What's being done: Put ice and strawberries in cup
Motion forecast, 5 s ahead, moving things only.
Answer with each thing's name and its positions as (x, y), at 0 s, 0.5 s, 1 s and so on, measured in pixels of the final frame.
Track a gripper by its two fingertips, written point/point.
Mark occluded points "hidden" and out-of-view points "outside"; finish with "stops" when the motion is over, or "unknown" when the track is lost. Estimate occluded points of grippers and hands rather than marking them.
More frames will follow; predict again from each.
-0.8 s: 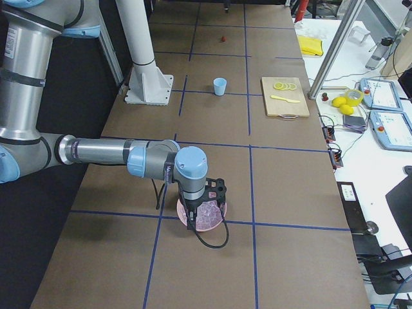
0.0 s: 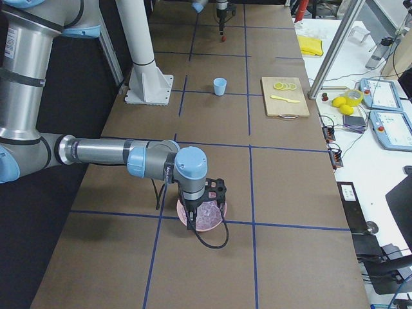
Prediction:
small red strawberry: (223, 39) (223, 39) (223, 39) (223, 38) (222, 38) (221, 38) (221, 39) (221, 43) (222, 46) (221, 63) hidden
right gripper: (221, 35)/(221, 32) (222, 38)/(222, 34) (223, 40)/(223, 37) (223, 41)/(223, 38) (222, 41)/(222, 38) (221, 40)/(221, 37) (221, 41)/(221, 38) (221, 44)/(221, 42) (222, 48)/(222, 45) (221, 65)/(221, 63) (221, 75)/(221, 72)

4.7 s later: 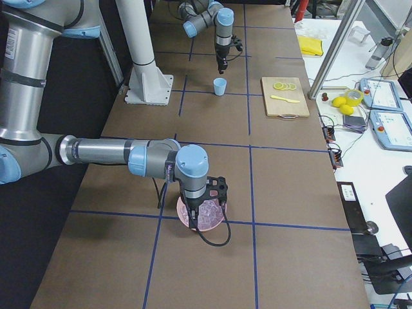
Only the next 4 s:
left gripper: (192, 228)/(193, 219) (192, 228)/(193, 219) (193, 228)/(193, 219) (193, 227)/(194, 218) (200, 226)/(200, 217) (207, 225)/(207, 216) (215, 224)/(214, 215) (223, 226)/(223, 217) (222, 227)/(222, 218)
right gripper: (221, 73)/(221, 71) (221, 76)/(221, 73) (221, 77)/(221, 74) (228, 55)/(228, 52) outside outside outside outside outside

